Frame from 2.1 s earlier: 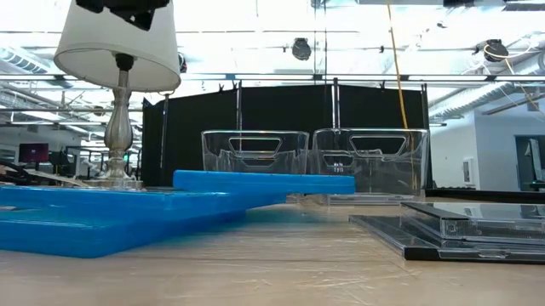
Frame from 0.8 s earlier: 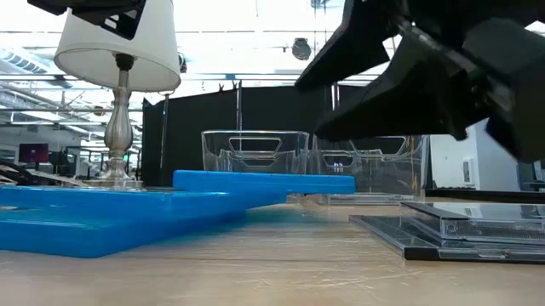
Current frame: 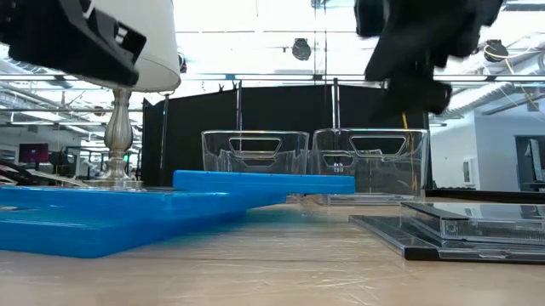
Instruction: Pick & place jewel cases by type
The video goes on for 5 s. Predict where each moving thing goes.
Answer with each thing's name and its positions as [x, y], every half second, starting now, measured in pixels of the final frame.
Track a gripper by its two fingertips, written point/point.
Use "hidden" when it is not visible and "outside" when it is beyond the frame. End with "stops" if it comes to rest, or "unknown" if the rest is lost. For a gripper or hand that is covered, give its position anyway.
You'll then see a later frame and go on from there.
blue translucent disc case: [262, 183] [262, 183] [262, 183] [262, 183] [265, 174] [263, 159] [262, 87] [261, 58] [260, 83] [267, 126] [266, 146]
left gripper: [134, 83]/[137, 76] [138, 118]/[142, 110] [150, 136]/[154, 127] [163, 168]/[167, 160] [179, 179]/[183, 171] [185, 169]/[190, 162] [154, 120]/[159, 112] [136, 90]/[142, 81] [141, 89]/[146, 80] [141, 94]/[146, 84] [140, 97]/[145, 87]
right gripper: [367, 77]/[371, 119] [329, 108]/[344, 154] [321, 137]/[339, 178] [308, 150]/[326, 194] [300, 143]/[313, 189] [294, 135]/[302, 163] [305, 75]/[311, 90] [303, 49]/[310, 61] [286, 72]/[294, 79] [281, 108]/[289, 113] [276, 128]/[284, 133]

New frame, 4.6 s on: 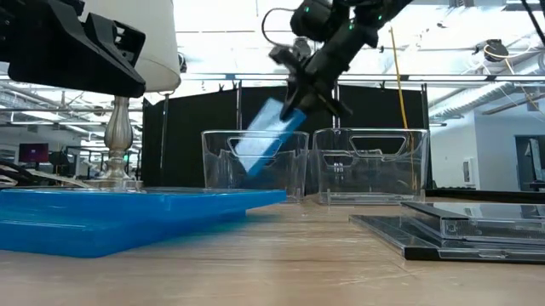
blue translucent disc case: [270, 138] [265, 149] [259, 160] [250, 164] [245, 166] [247, 168] [256, 191] [258, 196] stops
left gripper: [140, 96]/[145, 86] [141, 97]/[145, 87] [142, 99]/[146, 89] [139, 104]/[143, 93] [137, 106]/[141, 96] [137, 105]/[142, 95] [137, 105]/[142, 94] [133, 105]/[137, 94] [144, 91]/[149, 81] [166, 74]/[170, 65] outside
right gripper: [282, 118]/[290, 122] [274, 131]/[282, 136] [266, 143]/[275, 149] [260, 139]/[278, 152] [258, 131]/[290, 151] [262, 130]/[298, 149] [275, 89]/[299, 106] outside [437, 22]/[463, 31] outside outside

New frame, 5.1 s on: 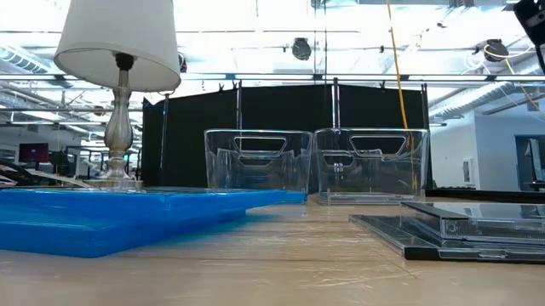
clear jewel case: [482, 220] [482, 220] [482, 220] [482, 220] [481, 220] [478, 219] [472, 218] stops
left gripper: outside [528, 71]/[542, 56] [525, 99]/[540, 83] [484, 180]/[485, 151] [465, 213]/[460, 171] [473, 232]/[468, 188] [488, 235]/[476, 194] [491, 235]/[478, 195] [495, 235]/[481, 196] stops

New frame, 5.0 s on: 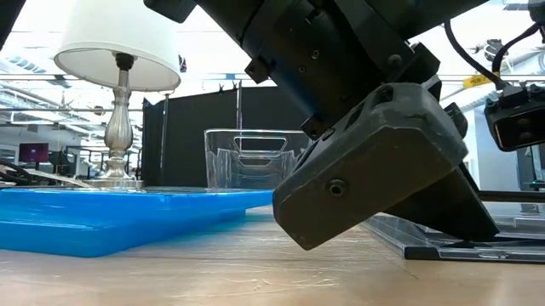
clear jewel case: [471, 218] [468, 217] [456, 213] [452, 212] [451, 212] [451, 212] [456, 211] [471, 207] [489, 174] [479, 175] [470, 108]
slim black-edged jewel case: [458, 237] [458, 237] [452, 234] [451, 234] [451, 234] [451, 234] [455, 233] [469, 231] [487, 230] [485, 230] [476, 220]
left gripper: [496, 235]/[481, 196] [504, 235]/[487, 200] [460, 219]/[465, 202] [443, 210]/[453, 198] [426, 183]/[425, 150] [388, 203]/[390, 168] [372, 217]/[375, 186] [382, 224]/[380, 194] [404, 224]/[404, 195] [393, 220]/[395, 192] [366, 131]/[374, 116]
right gripper: outside [536, 198]/[543, 209] [529, 199]/[542, 211] [523, 200]/[539, 212] [528, 190]/[542, 206] [500, 192]/[517, 207] [476, 198]/[495, 213] [485, 199]/[502, 217] [497, 146]/[509, 199] [503, 156]/[512, 171] [483, 89]/[489, 105]

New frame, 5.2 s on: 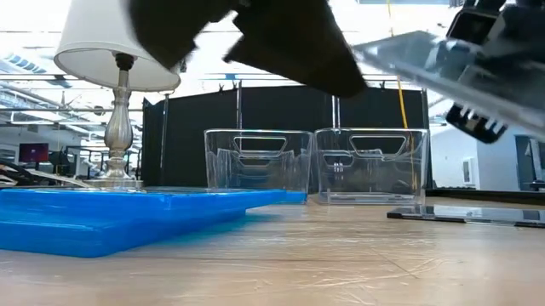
clear jewel case: [467, 82] [445, 11] [378, 43] [368, 110] [365, 129] [359, 121] [361, 127] [368, 149] [366, 160] [368, 170] [371, 180]
left gripper: [356, 95]/[365, 85] [252, 139]/[263, 118] [220, 156]/[235, 130] [219, 152]/[232, 130] [215, 152]/[227, 129] [215, 151]/[227, 129] [209, 149]/[222, 127] [210, 148]/[222, 127] [210, 148]/[222, 127] [176, 121]/[182, 99] [134, 88]/[132, 63]
right gripper: [475, 62]/[480, 79] [442, 0]/[448, 5] [383, 28]/[388, 27] [365, 92]/[370, 89] [357, 110]/[362, 107] [350, 104]/[355, 101] [351, 113]/[356, 110] [355, 133]/[360, 130] [359, 126]/[356, 146] [365, 93]/[363, 110] [371, 53]/[372, 60]

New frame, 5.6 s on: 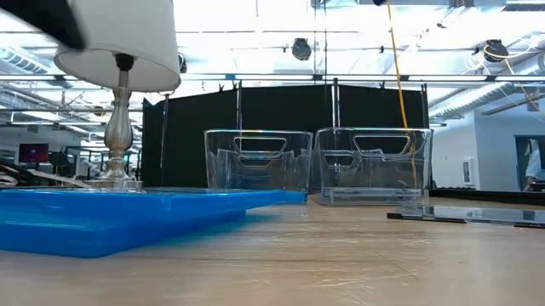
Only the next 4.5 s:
left gripper: [83, 48]/[72, 21] [61, 135]/[67, 123] [60, 148]/[69, 138] [66, 142]/[73, 132] [71, 135]/[77, 125] [62, 150]/[69, 141] [67, 152]/[74, 142] [78, 150]/[84, 141] [81, 156]/[88, 148] [83, 160]/[89, 152]
right gripper: [378, 4]/[383, 0] [317, 54]/[360, 85] [303, 81]/[339, 118] [300, 103]/[318, 139] [298, 124]/[296, 159] [294, 111]/[292, 151] [290, 120]/[295, 162] [282, 140]/[296, 183] [271, 155]/[289, 196] [265, 164]/[284, 205]

